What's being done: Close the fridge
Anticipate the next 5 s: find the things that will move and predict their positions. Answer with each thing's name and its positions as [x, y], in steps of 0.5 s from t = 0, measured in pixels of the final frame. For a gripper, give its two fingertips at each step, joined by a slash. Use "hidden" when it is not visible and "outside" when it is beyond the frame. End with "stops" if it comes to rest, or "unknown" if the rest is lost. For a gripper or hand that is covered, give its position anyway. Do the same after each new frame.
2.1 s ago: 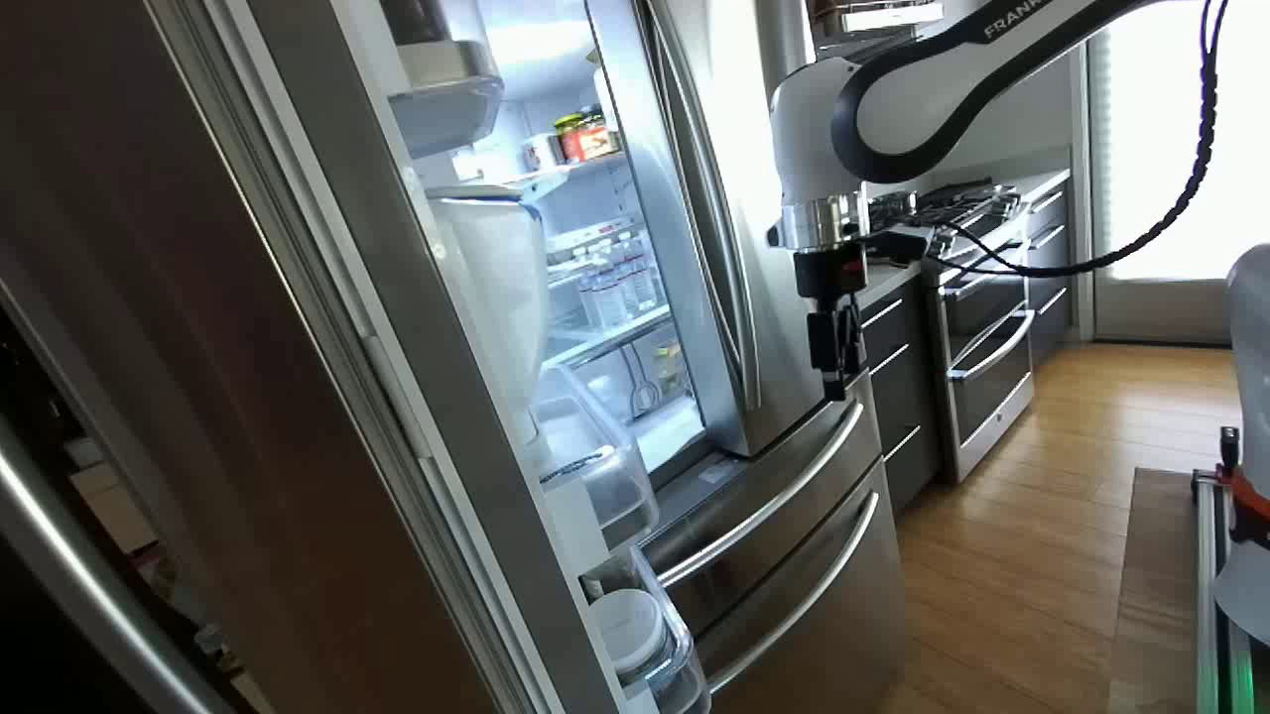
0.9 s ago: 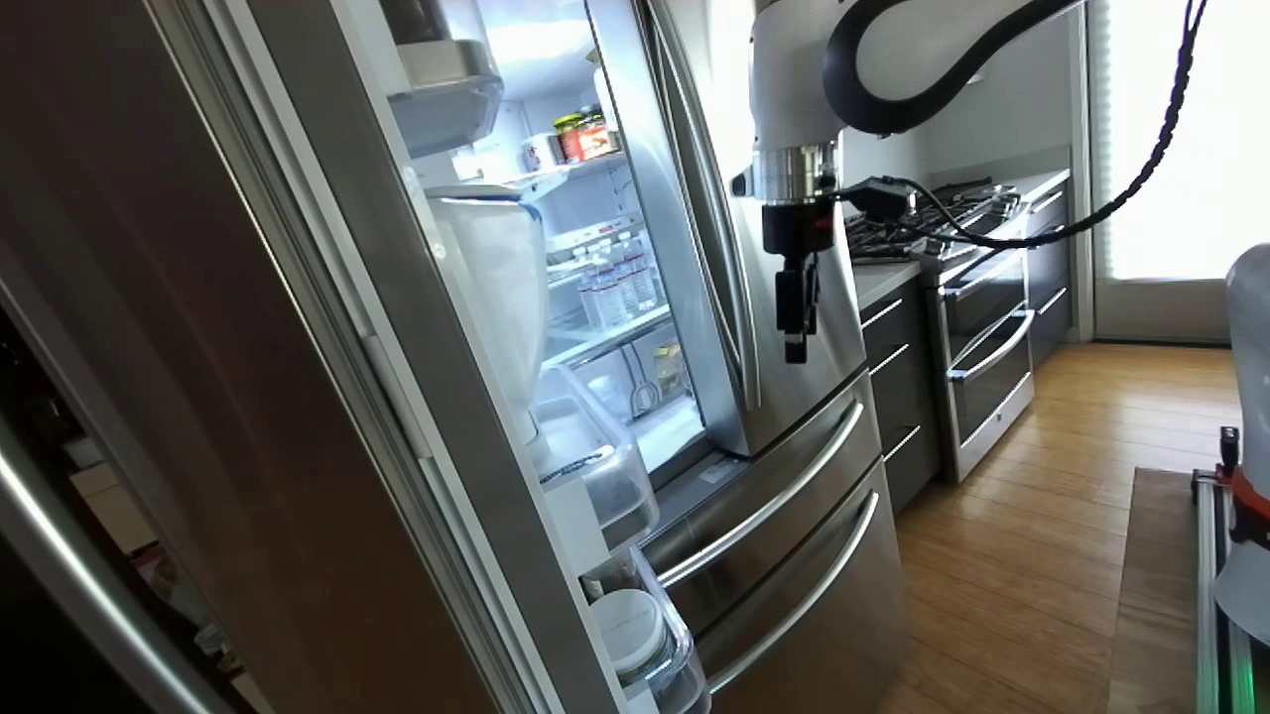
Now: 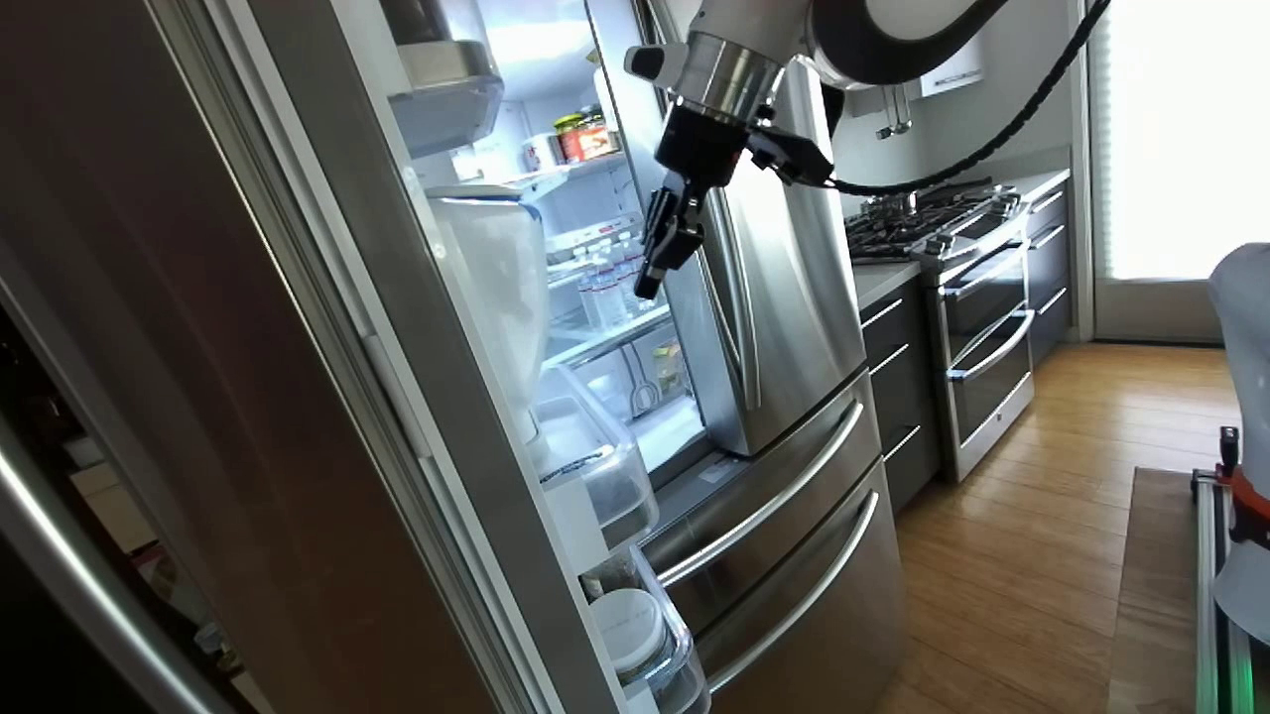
stainless steel fridge door with dispenser: [333, 357] [333, 357] [333, 357] [333, 357] [333, 357] [333, 357] [335, 357] [360, 355] [420, 350] [496, 341] [550, 329]
gripper: [643, 293]/[643, 295] [623, 299]/[623, 300] [592, 315]/[592, 316] [591, 362]/[591, 362] [590, 396]/[590, 396] [568, 415]/[569, 415] [578, 425]/[578, 426] [600, 423]/[601, 423] [639, 418]/[639, 418] [675, 365]/[675, 365] [745, 321]/[746, 321]

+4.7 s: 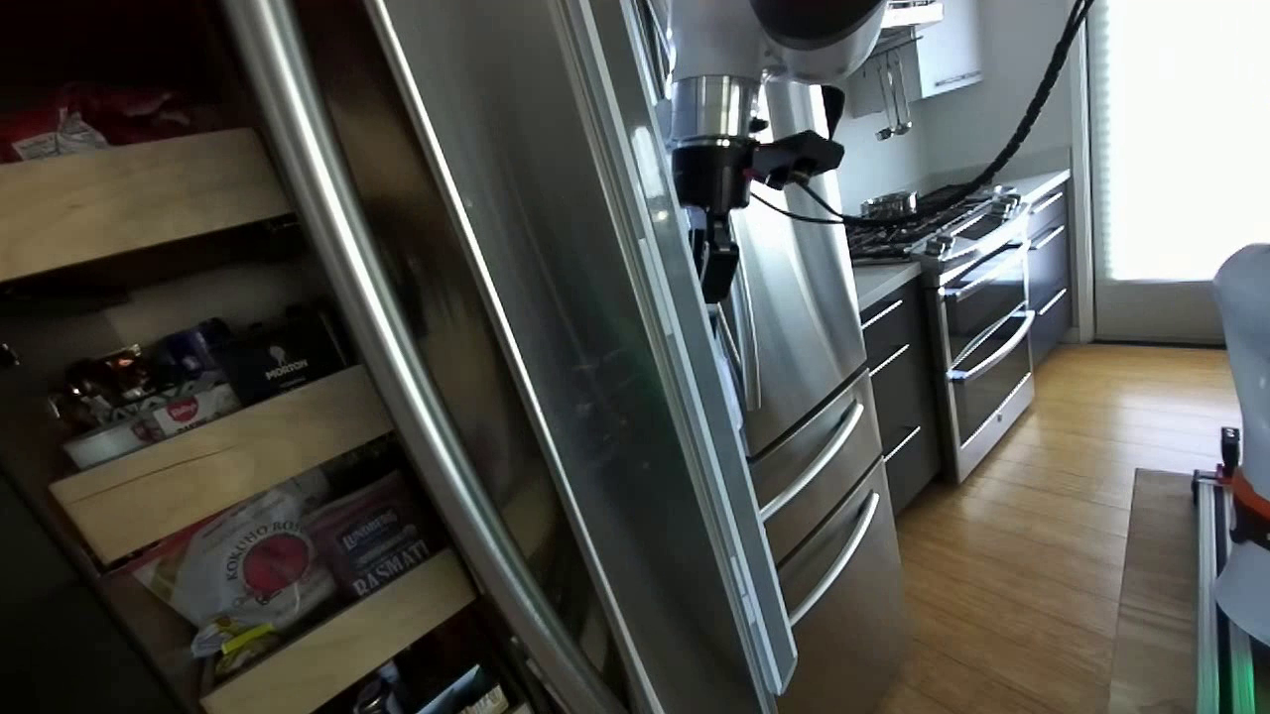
stainless steel fridge door with dispenser: [532, 337] [563, 322] [560, 309] [556, 295] [547, 282] [540, 273] [533, 264] stops
gripper: [704, 337]/[704, 338] [799, 295]/[799, 295] [875, 232]/[876, 232] [874, 225]/[874, 225] [863, 208]/[863, 208] [834, 173]/[834, 173] [786, 124]/[786, 125] [764, 117]/[764, 118] [694, 105]/[694, 105] [687, 111]/[687, 112] [693, 116]/[692, 116]

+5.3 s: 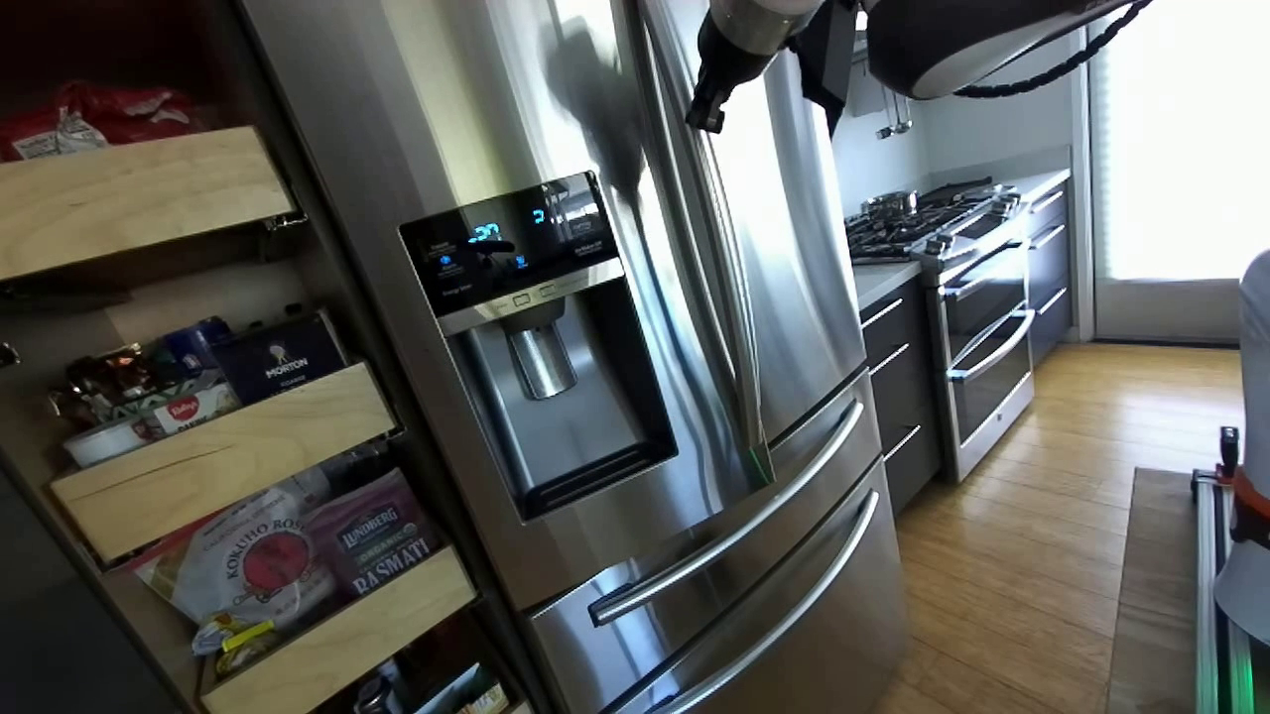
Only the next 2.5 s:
gripper: [692, 117]/[692, 118] [690, 119]/[690, 120] [688, 123]/[688, 124] [708, 157]/[708, 158] [692, 170]/[692, 170] [754, 206]/[750, 214]

